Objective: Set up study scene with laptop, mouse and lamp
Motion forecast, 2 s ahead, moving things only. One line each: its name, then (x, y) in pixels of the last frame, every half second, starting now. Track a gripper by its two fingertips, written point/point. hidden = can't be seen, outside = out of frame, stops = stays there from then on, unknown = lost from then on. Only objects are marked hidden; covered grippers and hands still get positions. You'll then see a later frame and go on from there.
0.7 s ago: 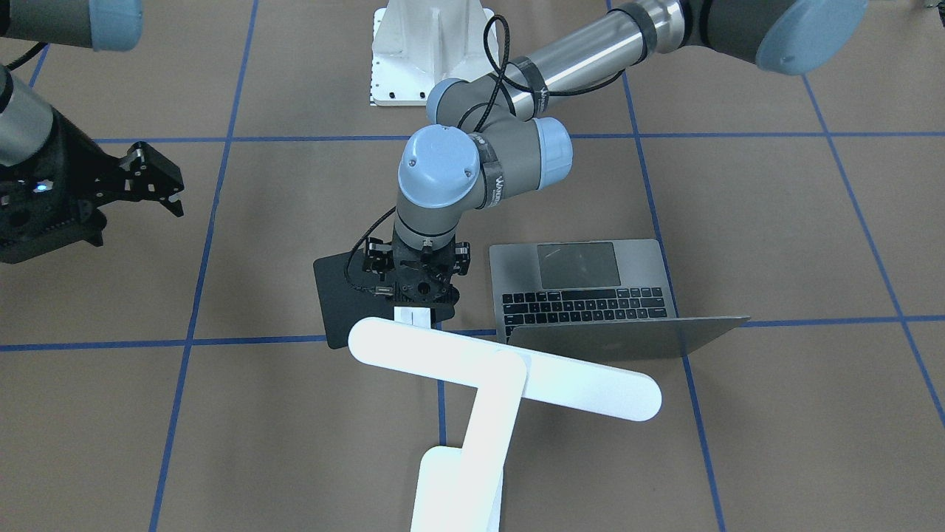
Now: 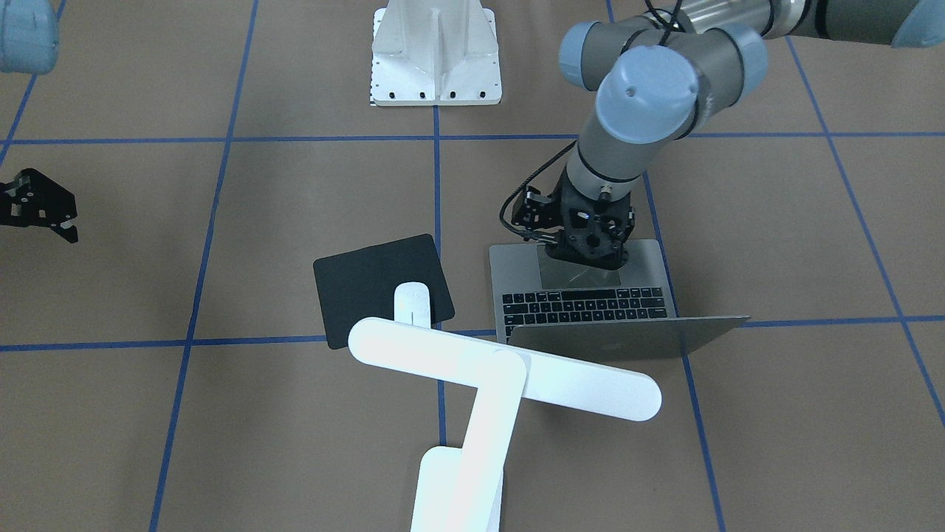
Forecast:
robot's left gripper: (584, 248)/(526, 236) (767, 271)/(705, 252) outside/(881, 283) outside outside
robot's right gripper: (73, 236)/outside (53, 240)/outside outside outside outside

